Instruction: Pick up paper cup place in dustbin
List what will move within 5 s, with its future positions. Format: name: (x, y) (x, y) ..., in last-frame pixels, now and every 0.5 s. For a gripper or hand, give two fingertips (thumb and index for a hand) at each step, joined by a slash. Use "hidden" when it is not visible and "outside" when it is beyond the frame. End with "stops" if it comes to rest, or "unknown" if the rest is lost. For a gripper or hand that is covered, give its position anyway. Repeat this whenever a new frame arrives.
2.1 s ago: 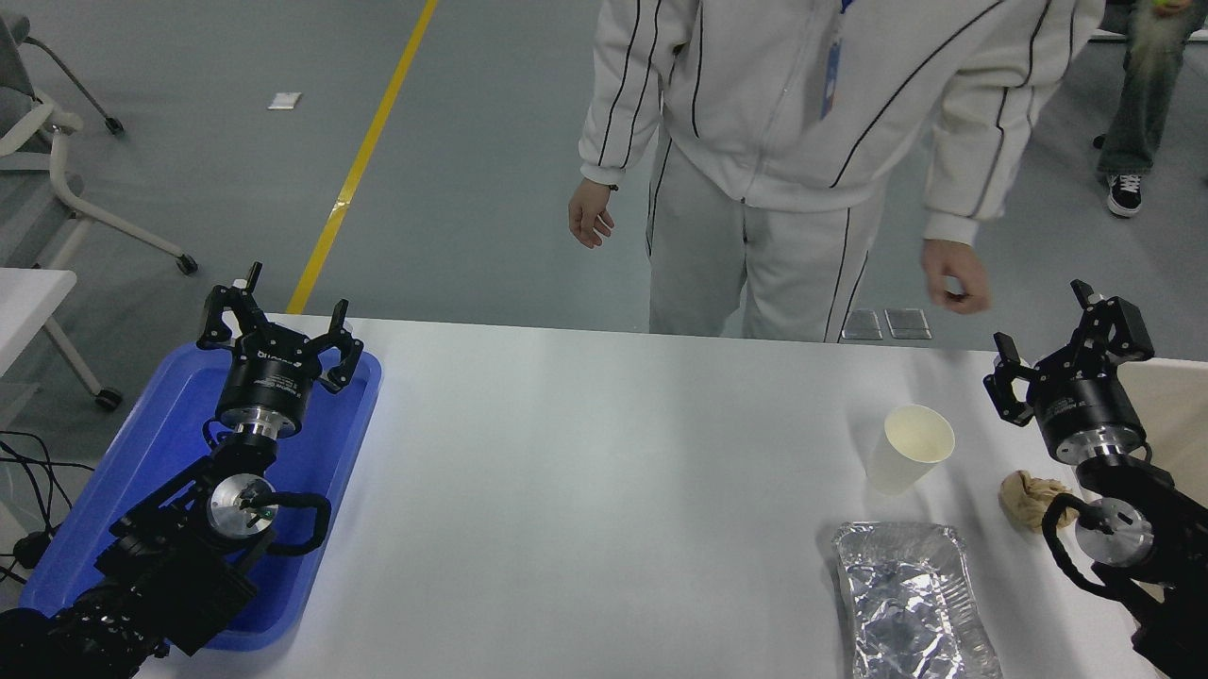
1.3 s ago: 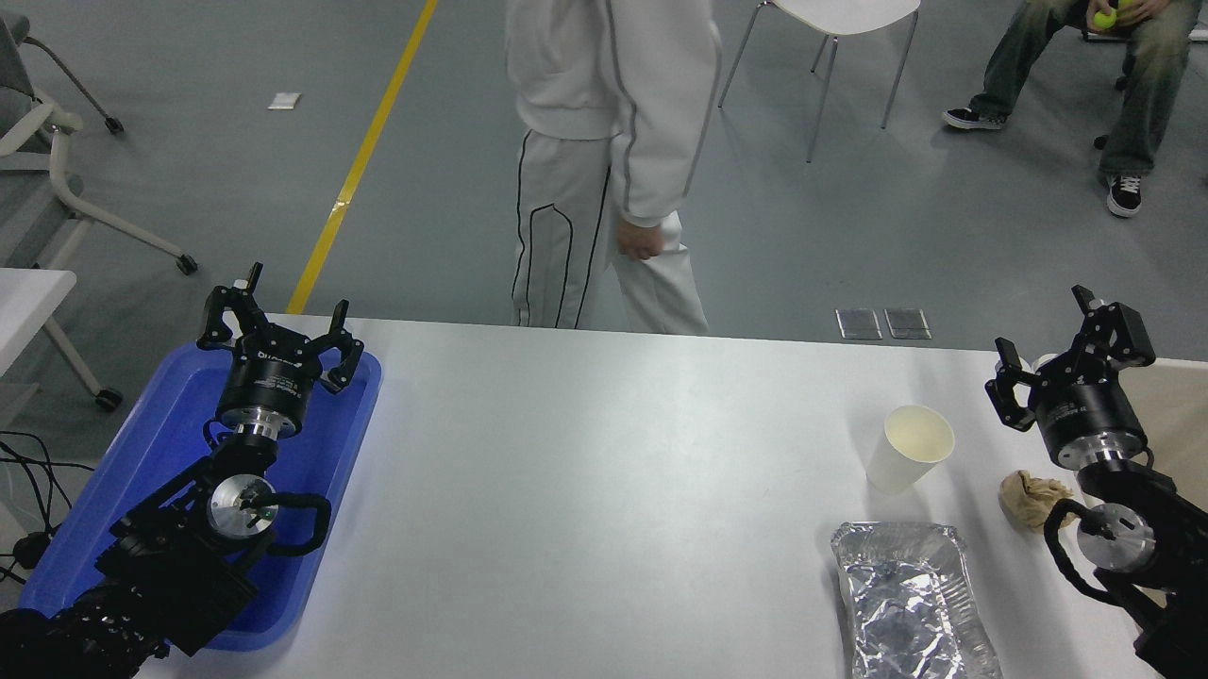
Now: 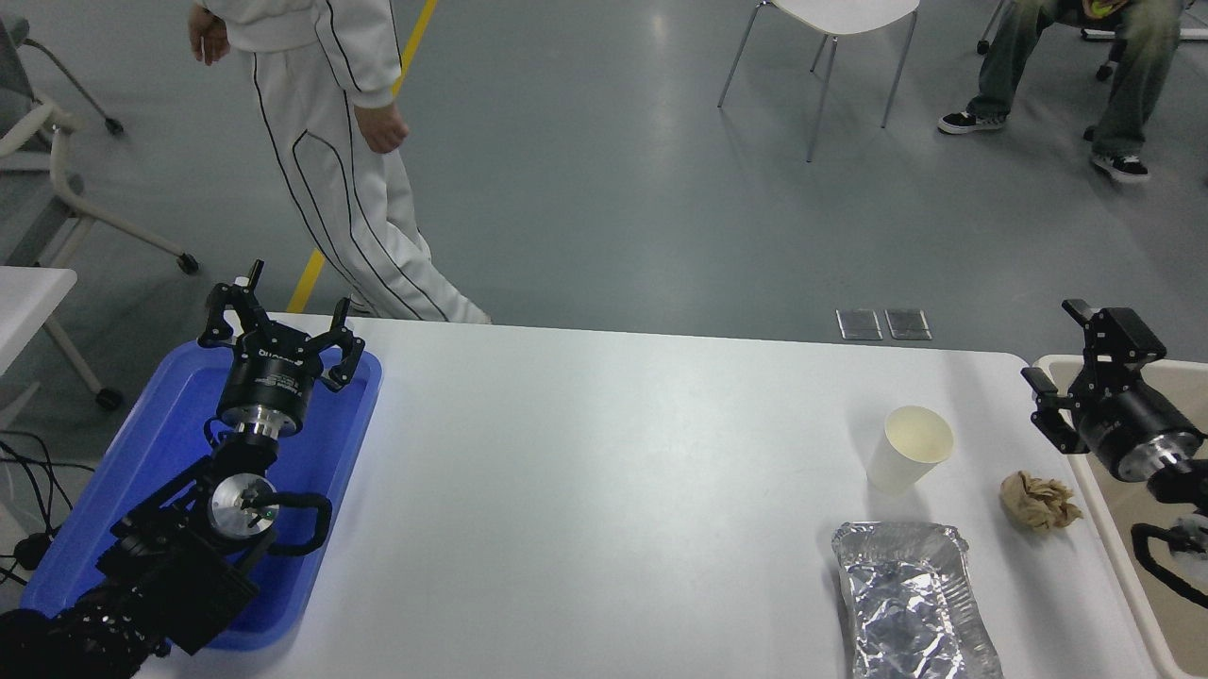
left hand: (225, 49)/(211, 62) outside outside outside (19, 15)/(11, 28) (24, 18)/(15, 34) outside (55, 30)/(43, 43) outside outside outside
right hand: (404, 132)/(385, 151) (256, 173)/(239, 188) outside (172, 139)/(157, 152) (204, 96)/(189, 109) (191, 105)/(178, 118) (196, 108)/(183, 121) (192, 115)/(178, 128) (186, 122)/(169, 135) stops
robot's right gripper: (1064, 305)/(1026, 368) (1064, 342)/(1070, 407) (1042, 348)/(1089, 406) (1033, 366)/(1116, 401) (1050, 322)/(1156, 331) (1032, 271)/(1144, 270) (982, 271)/(1087, 265) (958, 344)/(1054, 341) (928, 392)/(1012, 387) (907, 421)/(983, 418) (917, 424)/(990, 426)

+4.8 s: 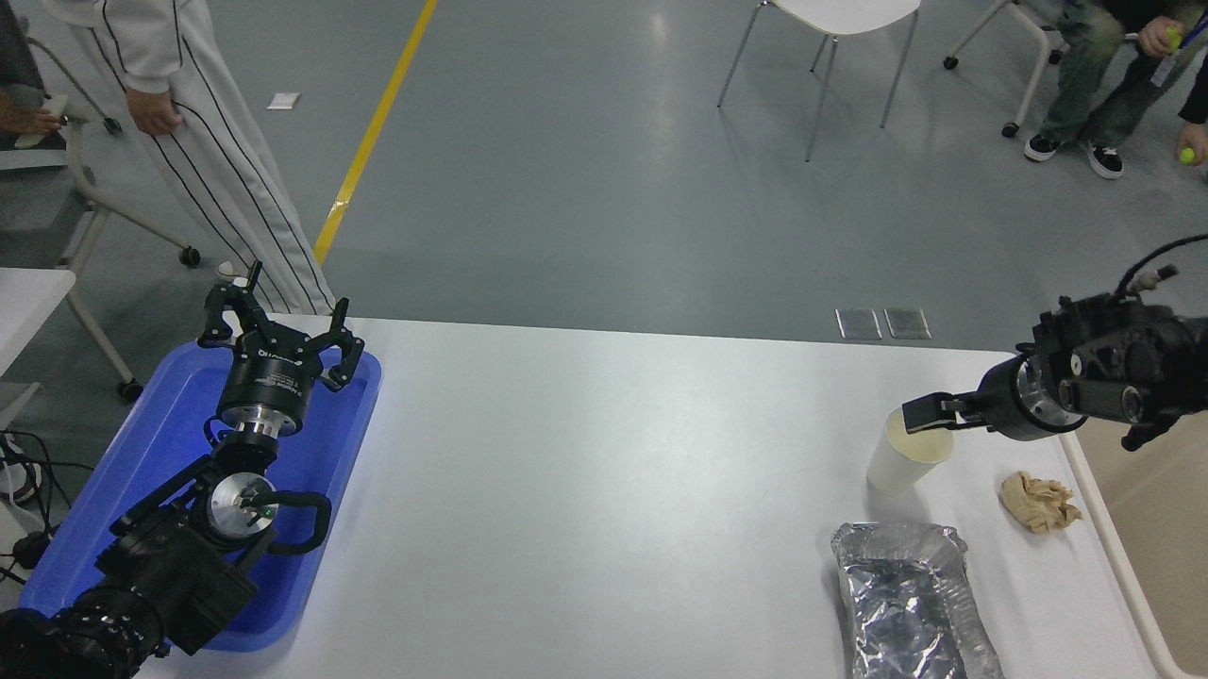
white paper cup: (910, 449) (910, 449) (904, 453) (910, 455) (929, 436) (961, 360) (987, 303) (1059, 307) hidden hidden hidden
left hand: outside outside (181, 43)/(174, 55) (175, 55)/(166, 68) (172, 81)/(160, 94) (186, 91)/(174, 105) (197, 88)/(186, 101) stops
right hand: (179, 123)/(164, 136) (187, 115)/(172, 128) (271, 113)/(257, 126) (371, 91)/(358, 107) (379, 76)/(366, 92) (345, 84)/(345, 98) (332, 89)/(343, 102) stops
robot's right gripper: (914, 426)/(988, 424) (916, 431)/(974, 434) (934, 451)/(934, 451) (936, 462)/(936, 462) (959, 449)/(959, 449) (996, 363)/(996, 363) (1037, 301)/(1037, 301) (1095, 304)/(1095, 304) outside outside outside

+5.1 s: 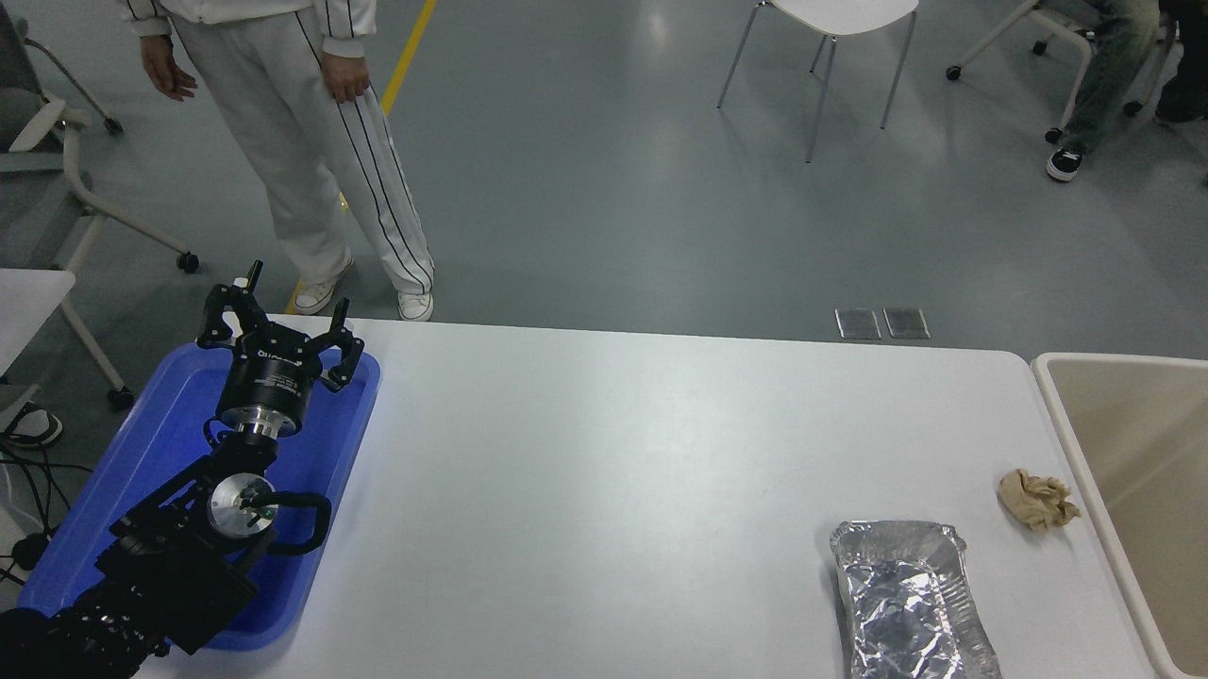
robot's right gripper: outside outside outside outside outside outside outside outside outside (1160, 334)/outside (1081, 290)/(1206, 294)

